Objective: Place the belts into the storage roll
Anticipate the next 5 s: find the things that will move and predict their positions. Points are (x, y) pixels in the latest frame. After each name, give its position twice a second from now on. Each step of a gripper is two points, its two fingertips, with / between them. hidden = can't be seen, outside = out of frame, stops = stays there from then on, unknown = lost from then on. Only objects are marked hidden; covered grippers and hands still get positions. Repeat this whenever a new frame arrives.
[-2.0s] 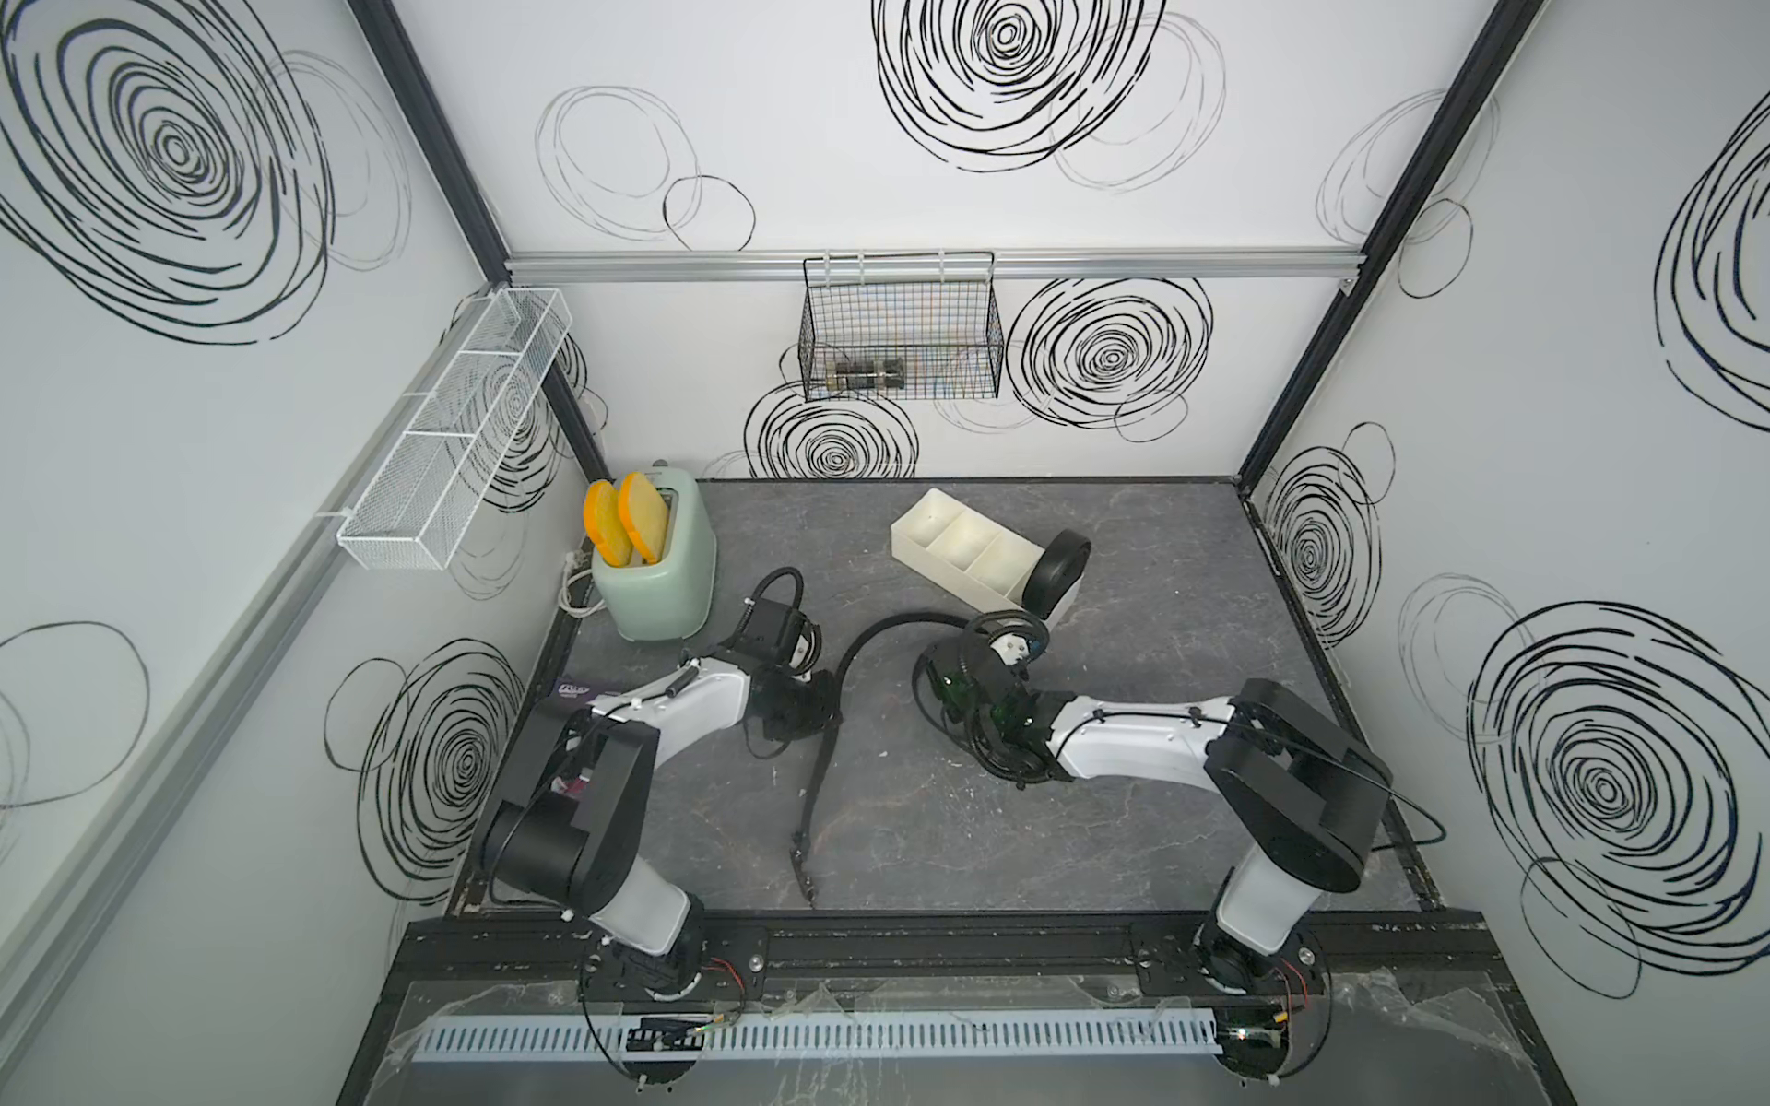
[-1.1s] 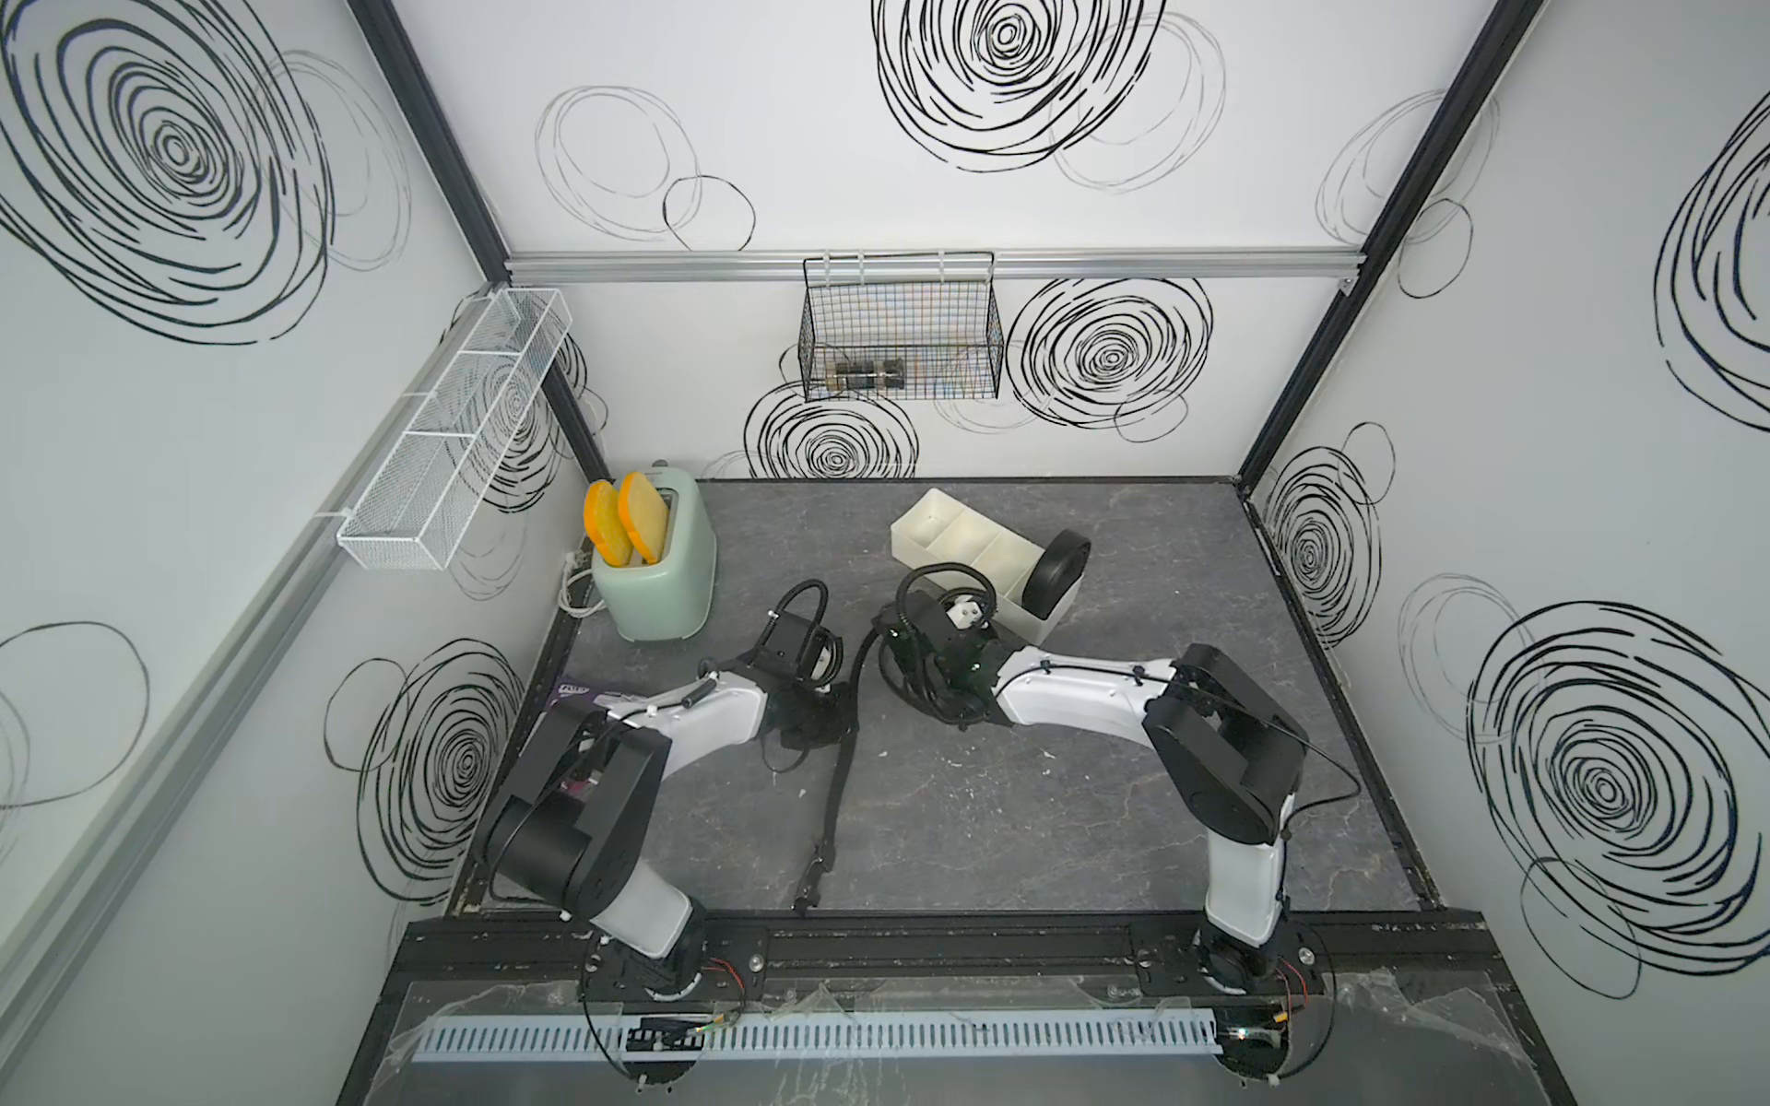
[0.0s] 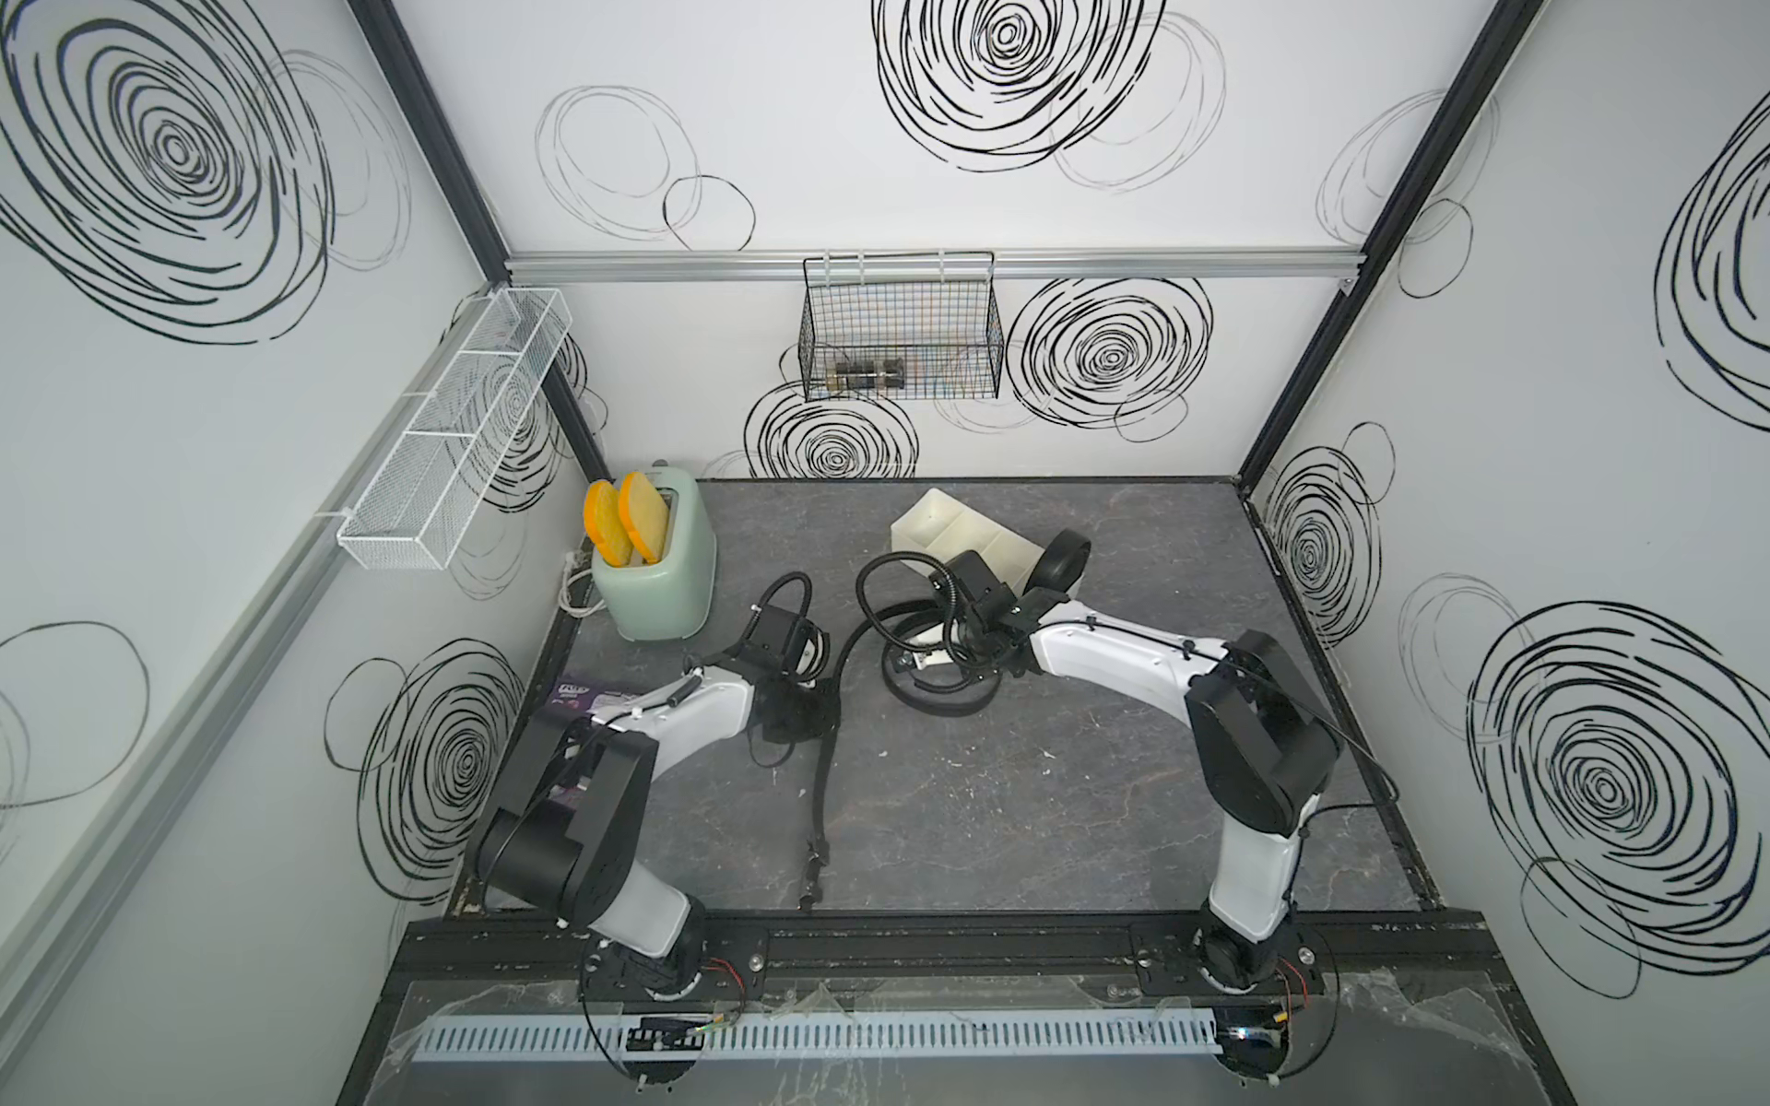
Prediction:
right gripper: (907, 664)/(913, 647) (874, 672)/(868, 655) (855, 675)/(849, 658) (844, 666)/(838, 650) (852, 644)/(846, 628) (838, 633)/(835, 617) (835, 644)/(832, 628) (864, 651)/(866, 635) (918, 650)/(927, 637) (934, 643)/(947, 636) (926, 666)/(943, 672)

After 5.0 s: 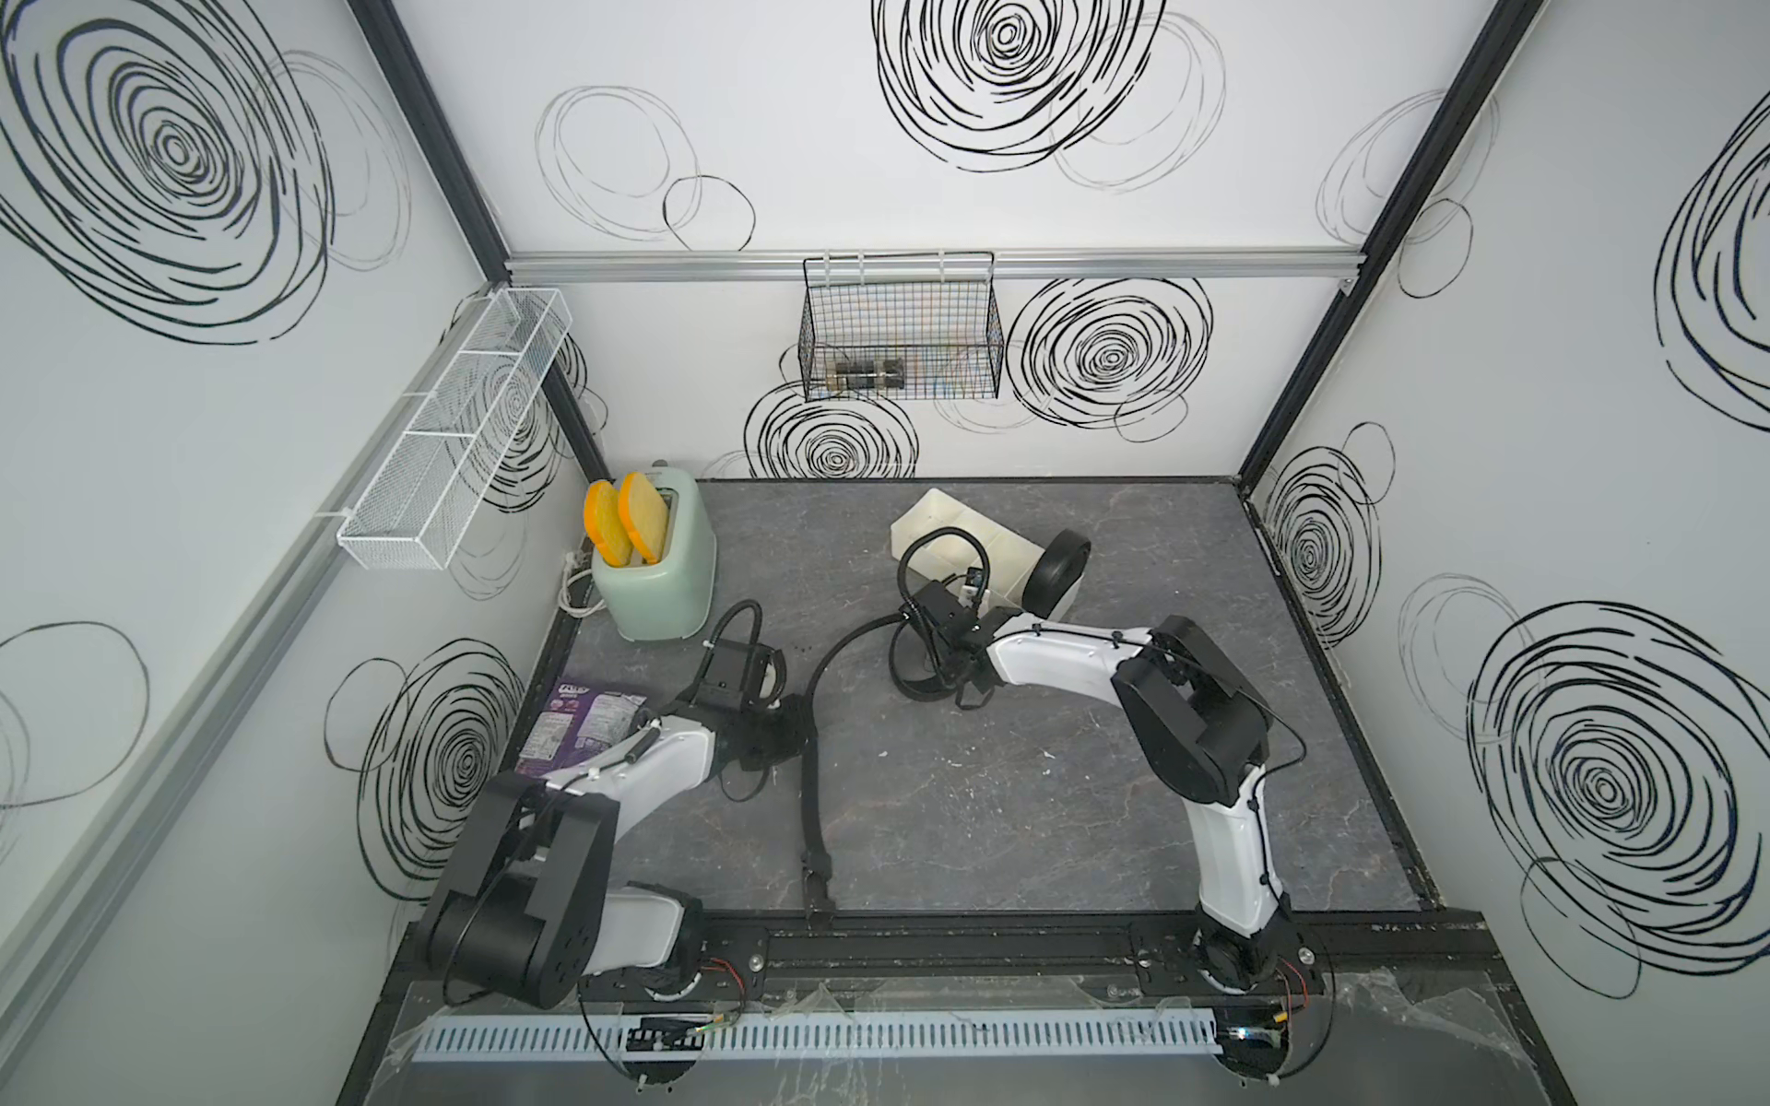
long black belt: (868, 713) (886, 723) (903, 732) (919, 736) (918, 732) (904, 730) (916, 736) (934, 736) (940, 735) stops
left gripper: (810, 735)/(810, 713) (840, 745)/(843, 724) (870, 754)/(875, 734) (876, 722)/(875, 695) (849, 677)/(836, 640) (828, 690)/(817, 656) (858, 726)/(844, 695) (855, 718)/(857, 694) (852, 656)/(853, 634) (893, 649)/(891, 627) (920, 644)/(917, 623)

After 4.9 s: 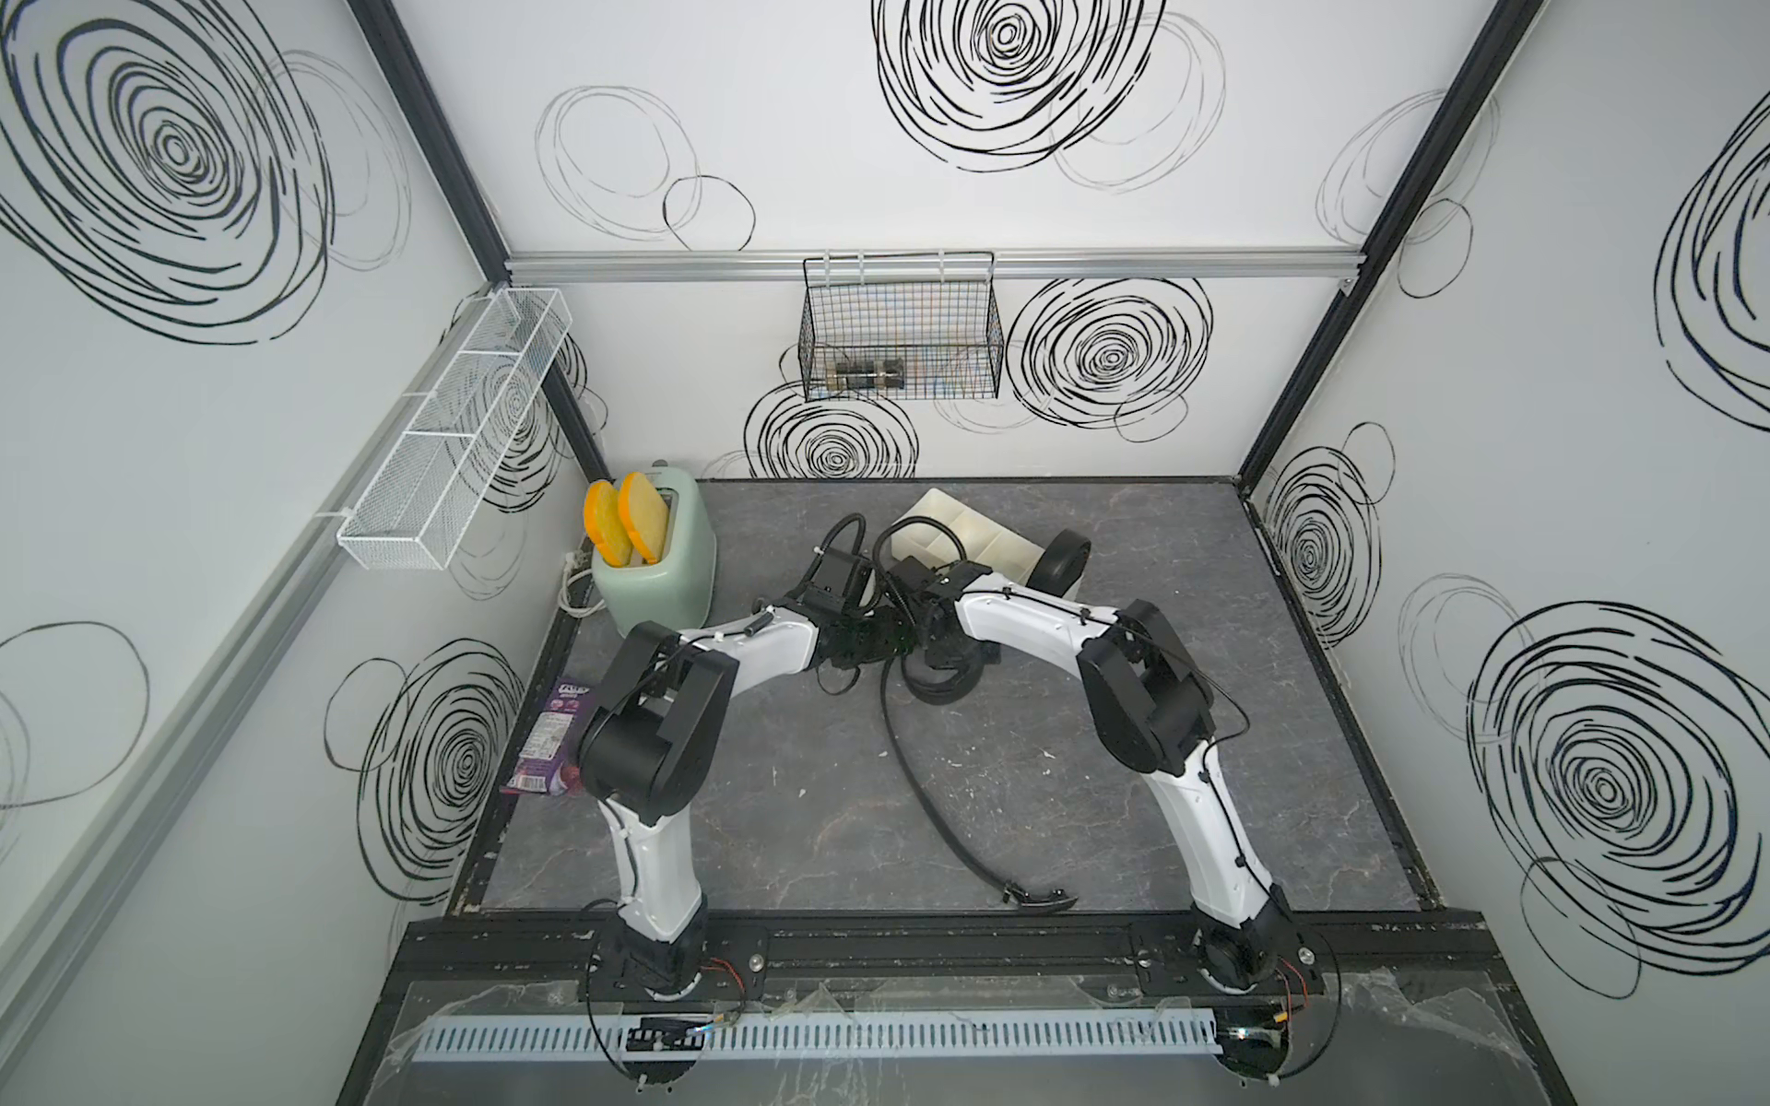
left gripper: (918, 647)/(915, 625) (926, 633)/(924, 614) (929, 639)/(926, 617) (919, 667)/(920, 642) (903, 675)/(907, 654) (892, 680)/(899, 661) (894, 681)/(902, 662) (895, 684)/(904, 665) (889, 701)/(899, 683) (903, 717)/(914, 698) (956, 728)/(970, 706)
right gripper: (926, 658)/(946, 661) (940, 655)/(960, 658) (943, 655)/(962, 658) (939, 660)/(960, 663) (931, 664)/(955, 669) (928, 635)/(951, 642) (946, 678)/(958, 650) (914, 792)/(932, 764) (933, 788)/(950, 765) (964, 734)/(978, 714) (973, 735)/(986, 715)

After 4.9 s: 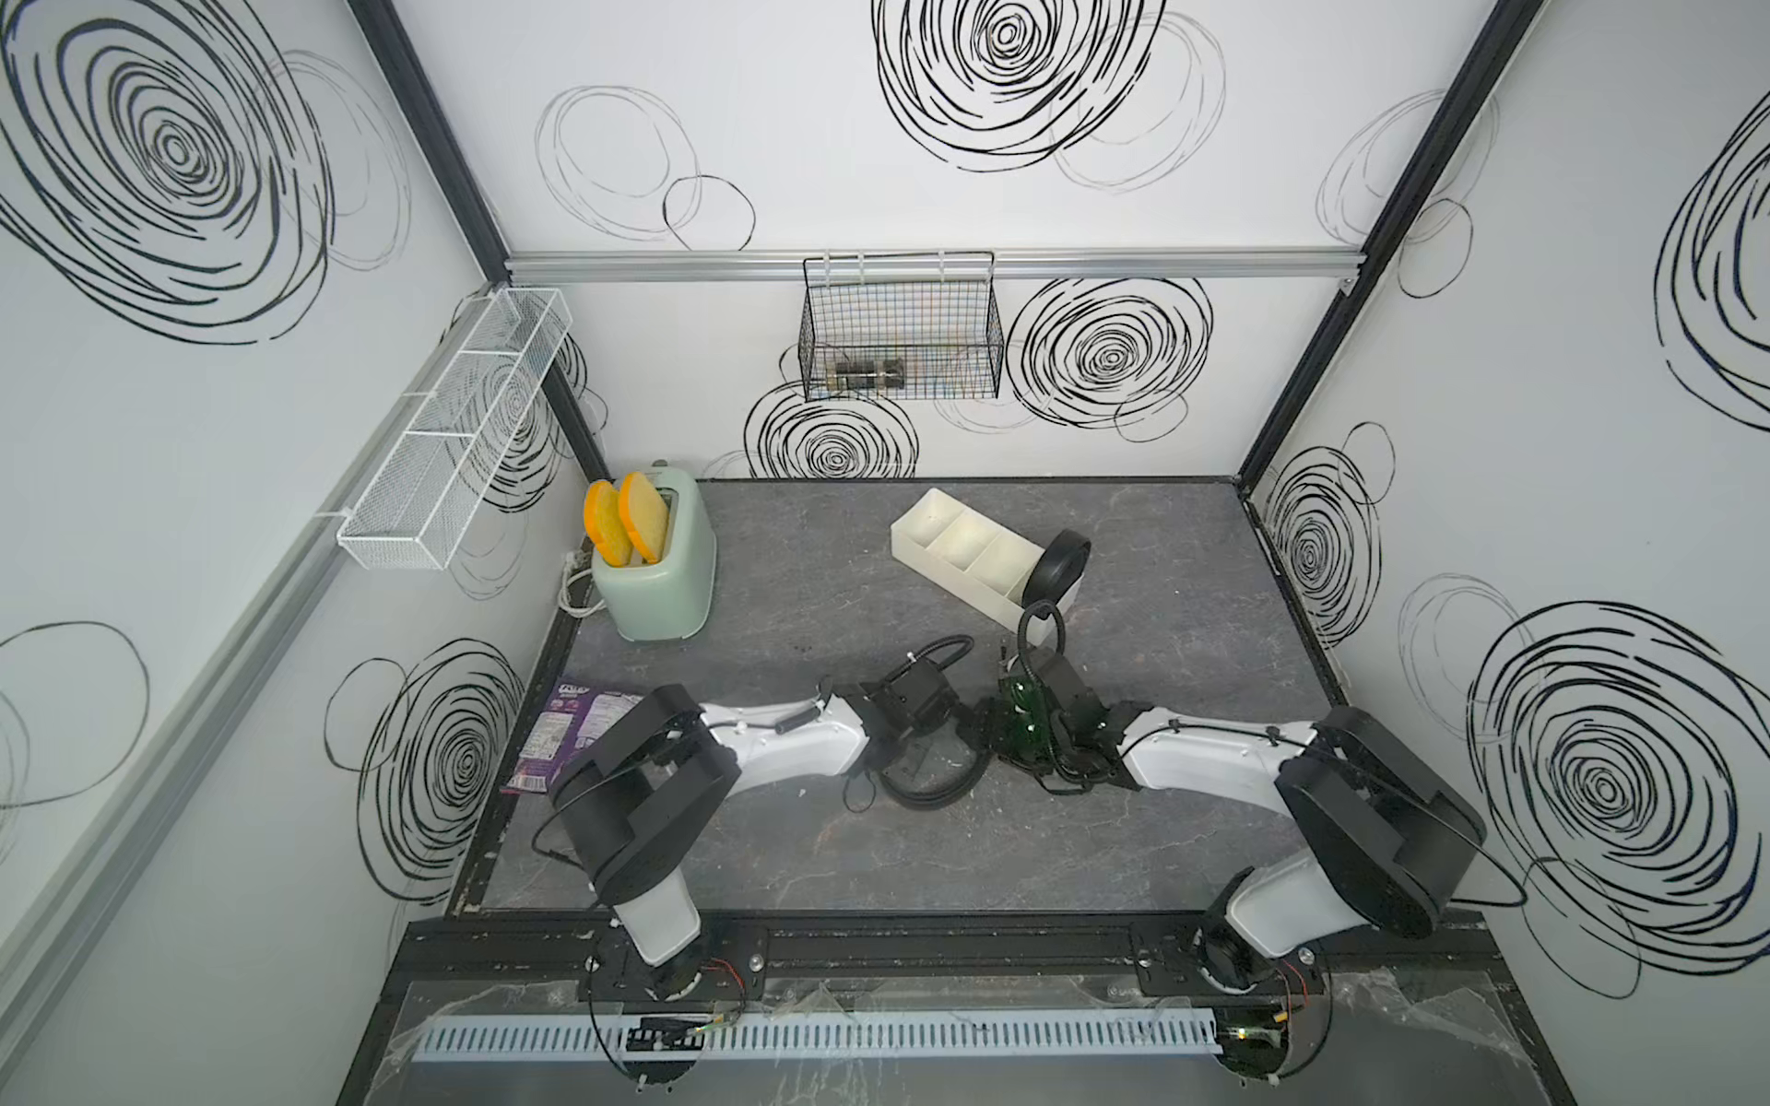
long black belt: (935, 755) (983, 781) (997, 757) (984, 688) (998, 666) (997, 656) (991, 663) (985, 664) (979, 658) (953, 604) (967, 532)
left gripper: (946, 724)/(960, 702) (998, 742)/(1010, 720) (942, 720)/(951, 695) (819, 657)/(828, 630) (854, 614)/(865, 590) (912, 579)/(917, 561) (940, 618)/(941, 595) (965, 631)/(968, 609) (976, 639)/(979, 617) (961, 601)/(965, 583) (978, 546)/(979, 529)
right gripper: (962, 730)/(976, 711) (1014, 756)/(1023, 735) (1001, 734)/(1011, 714) (949, 670)/(969, 655) (986, 648)/(1007, 634) (1020, 625)/(1031, 605) (1029, 614)/(1040, 592) (1028, 615)/(1039, 593) (1025, 615)/(1036, 593) (1064, 600)/(1064, 560) (1120, 583)/(1120, 531)

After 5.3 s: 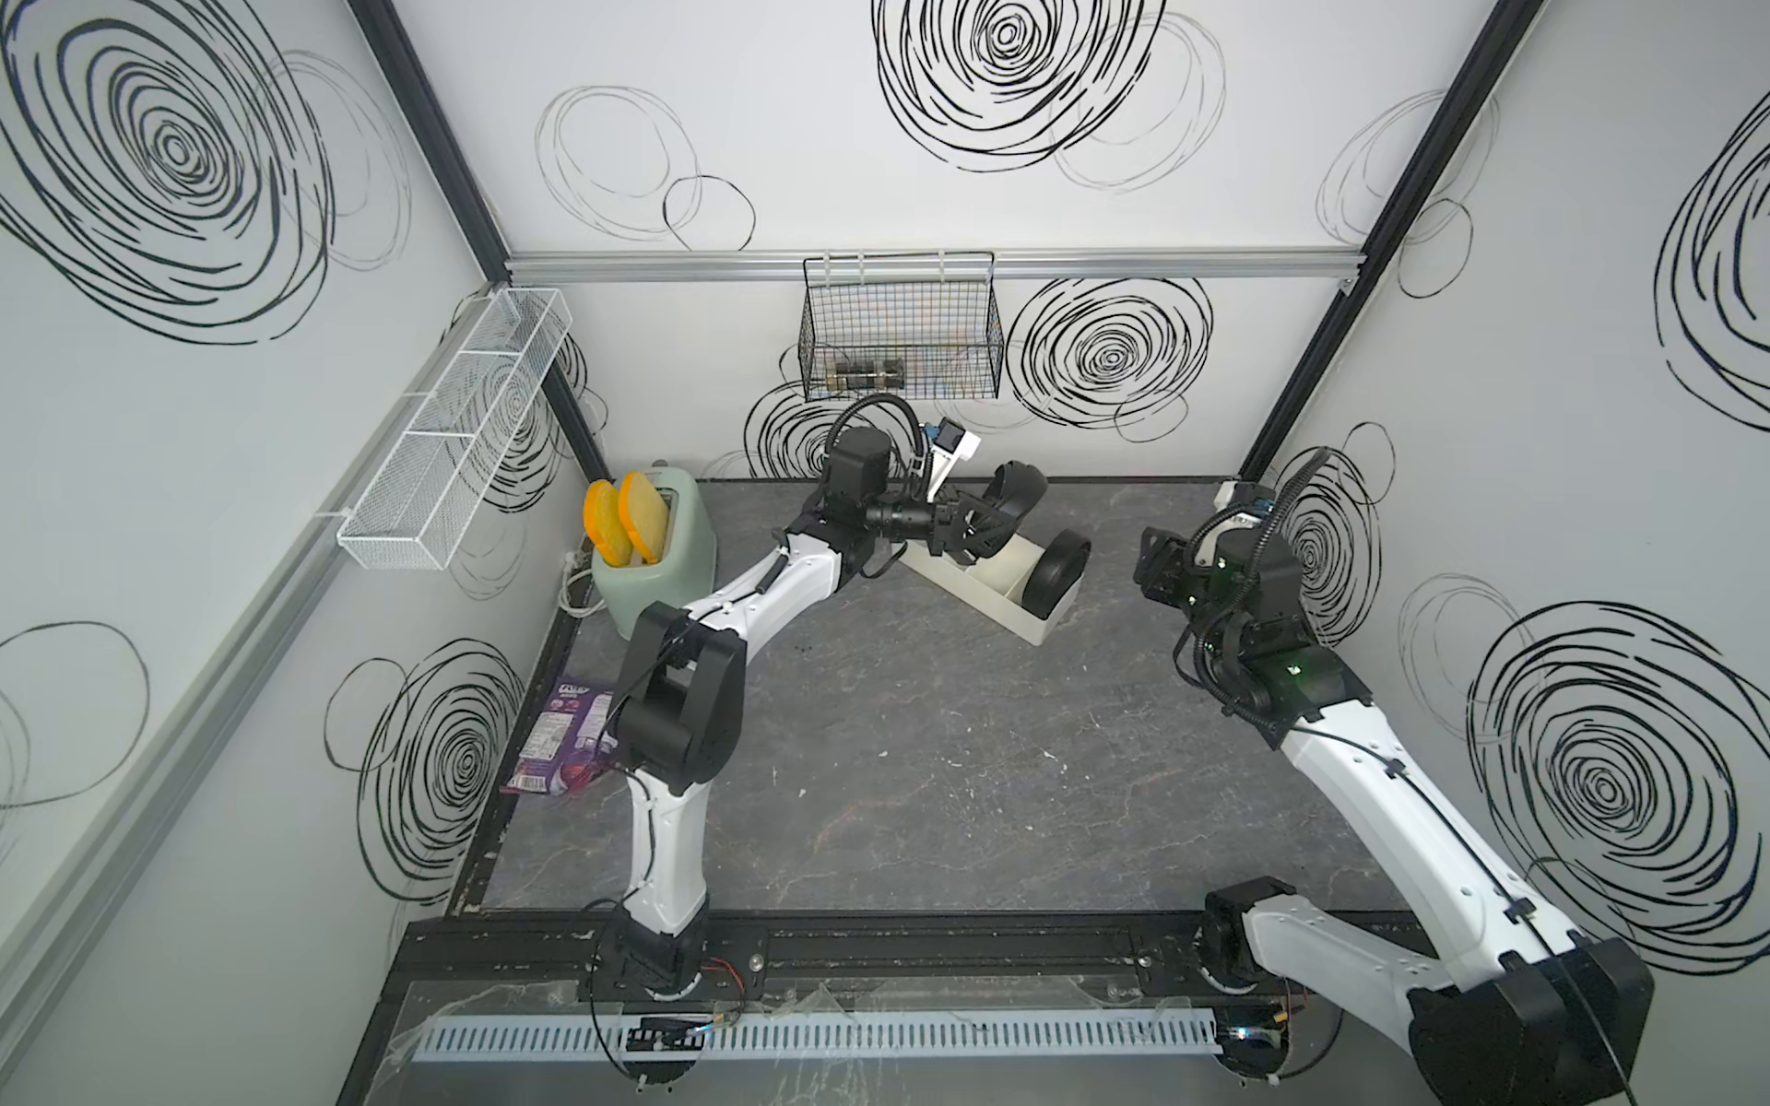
left gripper: (1007, 528)/(1007, 512) (1023, 528)/(1021, 512) (1026, 512)/(1023, 495) (1026, 523)/(1026, 506) (1024, 540)/(1026, 523) (1022, 557)/(1026, 540) (1018, 561)/(1022, 545) (1012, 546)/(1014, 529) (1007, 530)/(1008, 513) stops
right gripper: (1137, 578)/(1148, 531) (1112, 495)/(1115, 448) (1076, 476)/(1065, 426) (1048, 478)/(1043, 434) (1047, 491)/(1047, 452) (1046, 504)/(1051, 470) (1045, 507)/(1054, 477) (1045, 498)/(1048, 465) (1043, 489)/(1040, 451) (1038, 484)/(1030, 442) (1030, 481)/(1022, 441)

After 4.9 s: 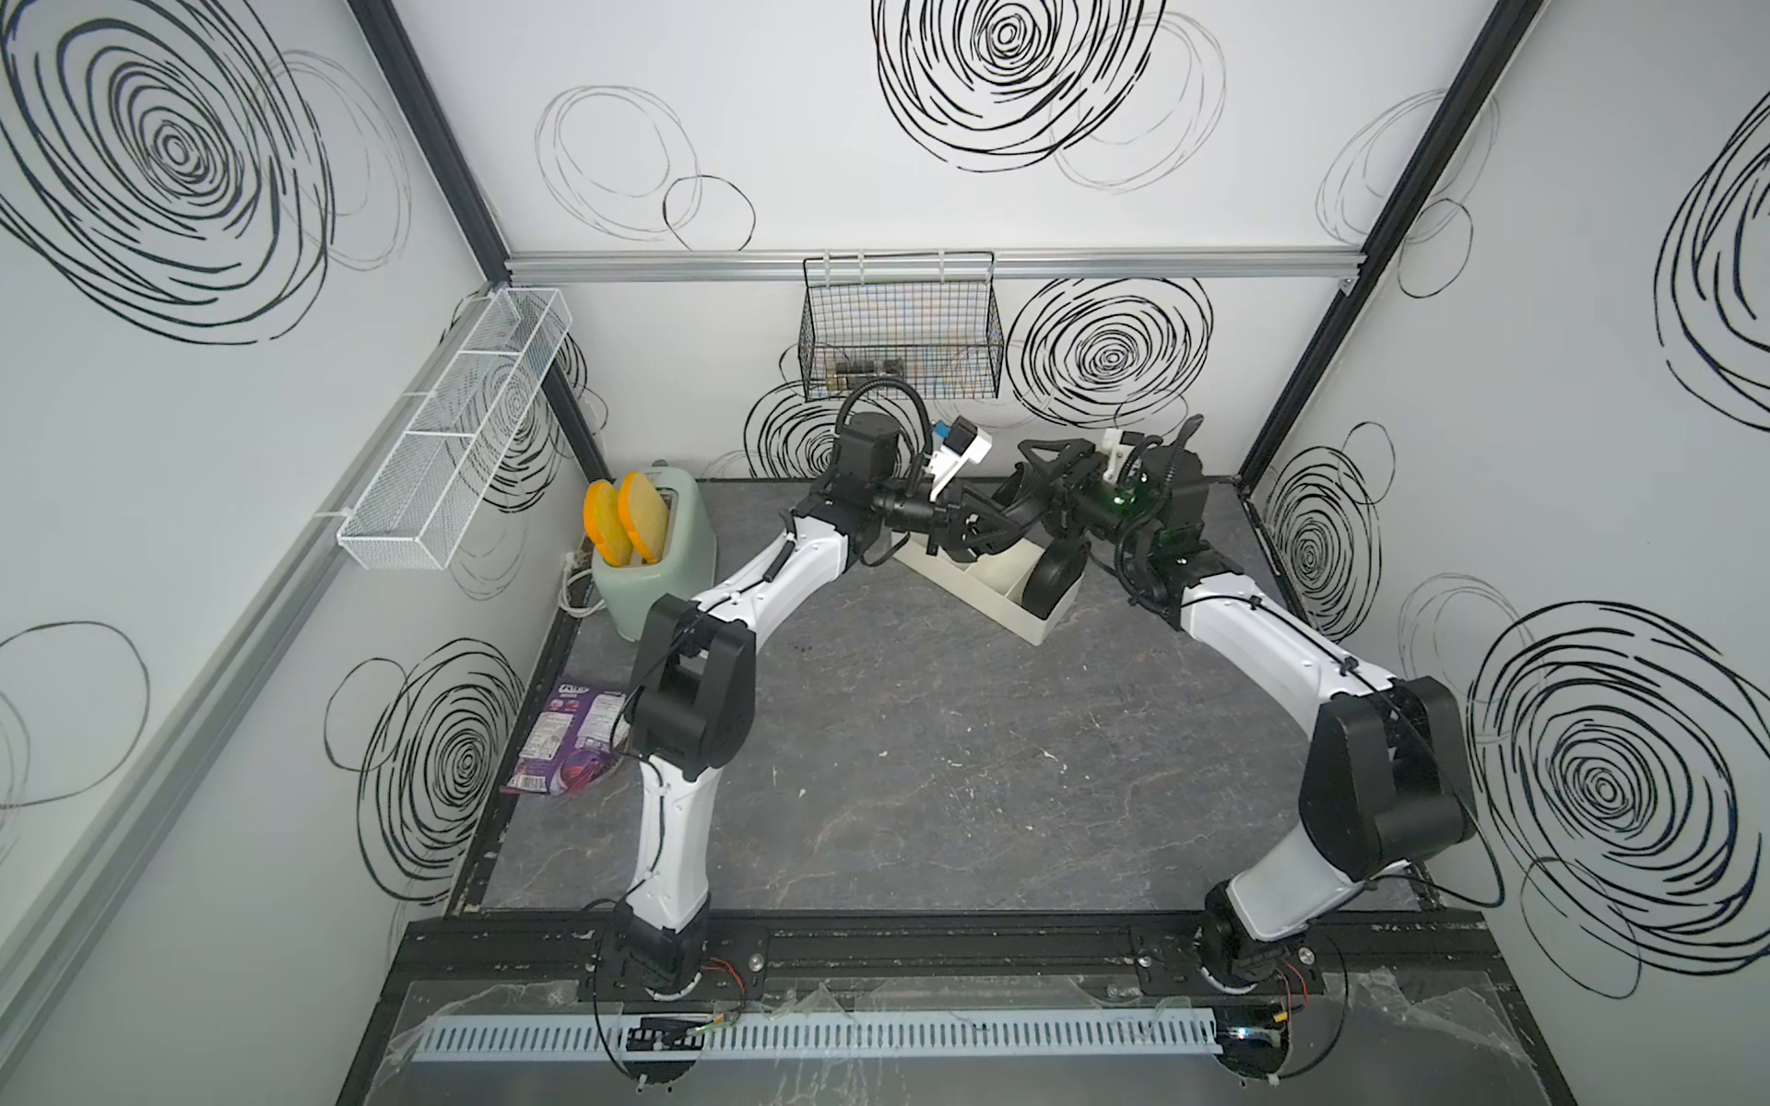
long black belt: (1007, 509) (1020, 496) (1032, 483) (1041, 481) (1022, 507) (993, 539) stops
left gripper: (1012, 531)/(1012, 514) (973, 511)/(978, 492) (933, 491)/(943, 469) (900, 487)/(915, 462) (888, 509)/(909, 482) (882, 514)/(904, 487) (957, 523)/(971, 500) (940, 525)/(960, 500) (962, 579)/(980, 553) (983, 600)/(993, 573) (998, 592)/(1007, 567)
right gripper: (1029, 484)/(1021, 442) (1034, 471)/(1026, 434) (1039, 458)/(1030, 425) (1039, 458)/(1029, 429) (1014, 489)/(1008, 464) (982, 528)/(971, 509) stops

